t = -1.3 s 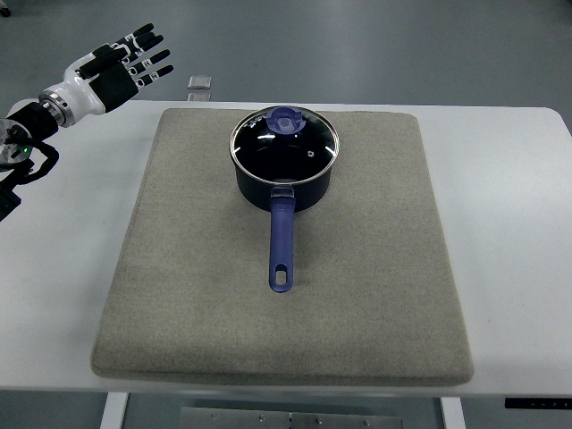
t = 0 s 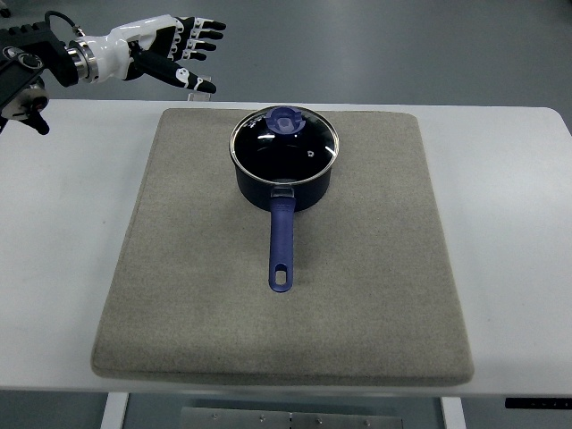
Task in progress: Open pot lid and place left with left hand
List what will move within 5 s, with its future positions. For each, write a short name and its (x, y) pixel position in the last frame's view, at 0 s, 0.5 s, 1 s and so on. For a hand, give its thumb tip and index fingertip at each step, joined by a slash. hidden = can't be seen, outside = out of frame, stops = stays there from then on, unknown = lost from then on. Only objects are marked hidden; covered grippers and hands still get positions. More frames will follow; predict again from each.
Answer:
glass pot lid with blue knob: (284, 145) (284, 145) (284, 145) (284, 145) (287, 139) (280, 136) (237, 143) (194, 151) (182, 164) stops
left five-fingered robot hand: (214, 89)/(224, 26) (231, 105)/(253, 54) (247, 120)/(282, 82) (264, 136)/(310, 110) (269, 129)/(310, 106) (265, 126)/(300, 105) (224, 136)/(253, 115) (182, 145)/(206, 125) (173, 148)/(193, 121) (183, 110)/(183, 74) (190, 79)/(175, 36)

